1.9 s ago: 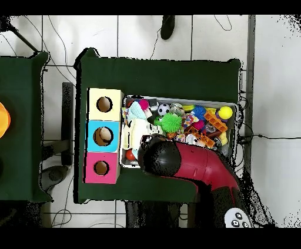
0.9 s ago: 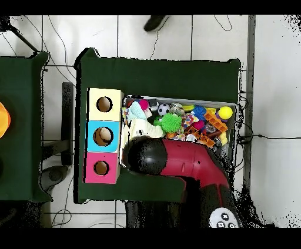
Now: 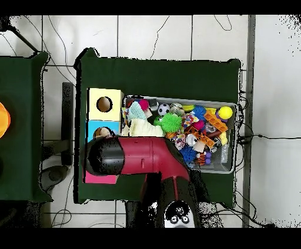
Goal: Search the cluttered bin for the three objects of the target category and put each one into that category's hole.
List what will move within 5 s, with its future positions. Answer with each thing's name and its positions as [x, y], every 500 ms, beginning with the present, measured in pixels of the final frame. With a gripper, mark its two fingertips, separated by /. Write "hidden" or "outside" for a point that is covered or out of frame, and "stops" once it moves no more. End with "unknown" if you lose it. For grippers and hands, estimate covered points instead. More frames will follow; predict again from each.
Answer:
crumpled patterned paper: hidden hidden hidden hidden hidden [94, 121] [96, 116] [97, 116] [97, 116] [103, 109] [106, 107]
gripper: [121, 144]/[131, 142] [109, 147]/[118, 145] [101, 148]/[110, 146] [92, 143]/[102, 141] [92, 137]/[101, 135] [95, 127]/[104, 126] [97, 122]/[106, 121] [97, 120]/[106, 119] [97, 120]/[106, 119] [106, 117]/[115, 117] [111, 115]/[119, 115]

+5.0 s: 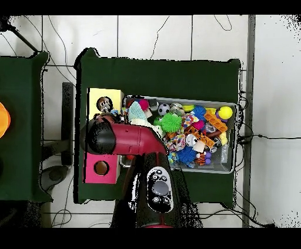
crumpled patterned paper: [106, 107] [105, 108] [103, 112] [103, 117] [101, 125] [98, 131] [96, 131] [96, 131] [96, 131] [101, 133] [104, 134]
gripper: [111, 115]/[119, 115] [110, 117]/[118, 117] [109, 124]/[117, 123] [109, 128]/[117, 128] [104, 129]/[112, 129] [97, 137]/[105, 136] [98, 136]/[105, 136] [98, 136]/[105, 136] [98, 136]/[105, 136] [98, 136]/[107, 136] [99, 138]/[108, 138]

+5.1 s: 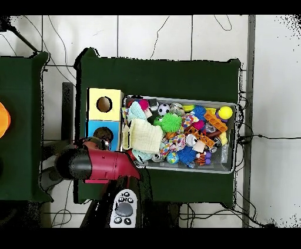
gripper: [98, 138]/[108, 138] [99, 139]/[108, 139] [98, 140]/[108, 140] [98, 139]/[108, 139] [110, 133]/[110, 133] [110, 128]/[110, 128] [112, 123]/[112, 123] [115, 123]/[115, 123] [126, 122]/[126, 122] [134, 122]/[134, 122] [136, 121]/[136, 121]

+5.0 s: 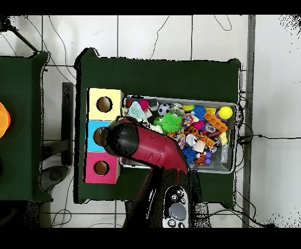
gripper: [136, 121]/[136, 121] [138, 121]/[138, 121] [139, 121]/[139, 121] [137, 123]/[137, 123] [137, 121]/[137, 121] [140, 114]/[140, 114] [147, 110]/[147, 110] [155, 108]/[155, 108] [159, 109]/[159, 109] [167, 108]/[167, 108] [182, 110]/[182, 110]

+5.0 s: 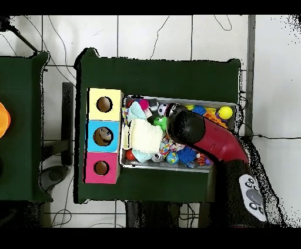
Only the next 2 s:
gripper: [182, 110]/[182, 110] [194, 109]/[194, 109] [194, 111]/[194, 111] [188, 111]/[188, 111] [188, 111]/[188, 111]

